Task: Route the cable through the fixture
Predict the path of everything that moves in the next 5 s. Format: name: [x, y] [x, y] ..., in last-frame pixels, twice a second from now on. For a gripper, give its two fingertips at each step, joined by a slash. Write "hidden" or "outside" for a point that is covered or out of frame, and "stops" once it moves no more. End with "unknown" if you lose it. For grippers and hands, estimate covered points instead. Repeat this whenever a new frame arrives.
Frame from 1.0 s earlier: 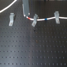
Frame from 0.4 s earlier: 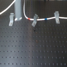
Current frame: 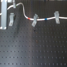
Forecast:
white cable with colored bands: [29, 19] [29, 19] [30, 19] [31, 19] [31, 19] [30, 19] [30, 19] [30, 19] [30, 19] [30, 19] [31, 20]
robot gripper: [15, 8]/[15, 7] [12, 10]/[12, 9] [9, 11]/[10, 10] [8, 11]/[9, 10] [8, 12]/[9, 11] [8, 14]/[9, 13] [9, 15]/[9, 13] [9, 15]/[9, 14] [9, 18]/[10, 16] [9, 19]/[10, 18] [7, 18]/[8, 17]

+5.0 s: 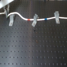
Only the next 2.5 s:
robot gripper: [7, 18]/[8, 17] [8, 19]/[9, 18] [7, 18]/[8, 17] [8, 18]/[9, 17] [7, 17]/[8, 17] [7, 16]/[7, 16]

